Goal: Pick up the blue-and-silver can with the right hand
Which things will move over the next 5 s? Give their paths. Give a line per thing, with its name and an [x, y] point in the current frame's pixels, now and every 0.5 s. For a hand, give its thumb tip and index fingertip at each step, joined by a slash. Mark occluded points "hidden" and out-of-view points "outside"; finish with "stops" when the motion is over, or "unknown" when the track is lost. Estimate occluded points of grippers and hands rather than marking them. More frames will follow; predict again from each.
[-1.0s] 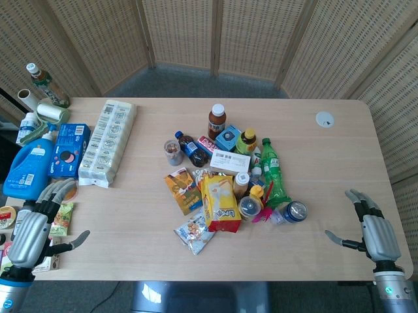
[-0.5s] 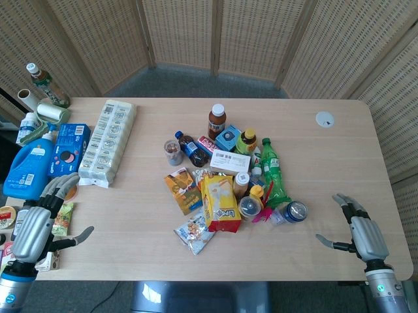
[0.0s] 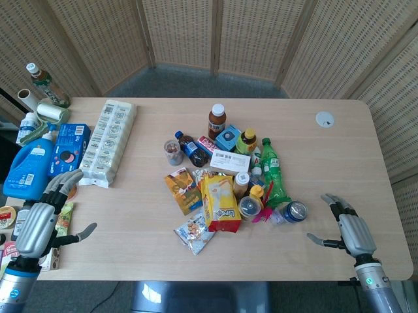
blue-and-silver can: [294, 212] [294, 212] [294, 212] [294, 212] [294, 212] [295, 210] [298, 206] [303, 204] [309, 200] [321, 186] [322, 171]
left robot hand: [97, 224]/[83, 173] [99, 224]/[86, 173] [99, 224]/[87, 173] [97, 223]/[83, 172] [94, 223]/[79, 171] [92, 222]/[76, 171] [91, 222]/[74, 170] [92, 222]/[74, 170] [92, 223]/[74, 171] [88, 226]/[69, 175] [82, 228]/[61, 176]
right robot hand: [307, 234]/[321, 196] [301, 229]/[316, 194] [297, 226]/[313, 195] [291, 225]/[302, 192] [288, 222]/[298, 189] [288, 220]/[297, 185] [288, 215]/[299, 179] [292, 212]/[305, 175] [298, 208]/[313, 170] [308, 195]/[325, 150] [310, 182]/[327, 130]

